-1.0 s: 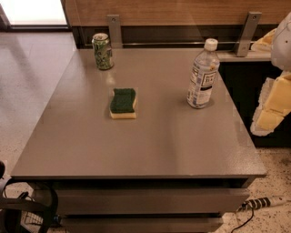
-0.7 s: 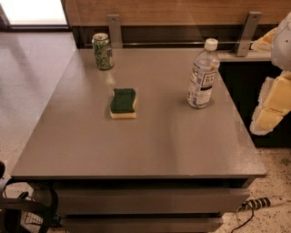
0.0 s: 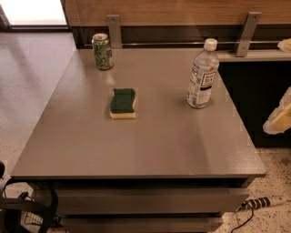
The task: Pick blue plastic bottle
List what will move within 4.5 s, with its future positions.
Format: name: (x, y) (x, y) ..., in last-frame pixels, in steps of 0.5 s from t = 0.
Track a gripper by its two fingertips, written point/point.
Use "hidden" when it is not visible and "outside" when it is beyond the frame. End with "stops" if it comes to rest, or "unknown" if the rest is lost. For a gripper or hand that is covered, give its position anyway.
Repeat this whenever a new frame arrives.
robot gripper: (266, 129)/(279, 45) (258, 112)/(284, 38) (242, 96)/(275, 36) (227, 91)/(254, 42) (212, 90)/(235, 49) (202, 87)/(221, 52) (196, 82)/(212, 55) (192, 75)/(205, 57) (190, 73)/(201, 59) (190, 73)/(201, 59)

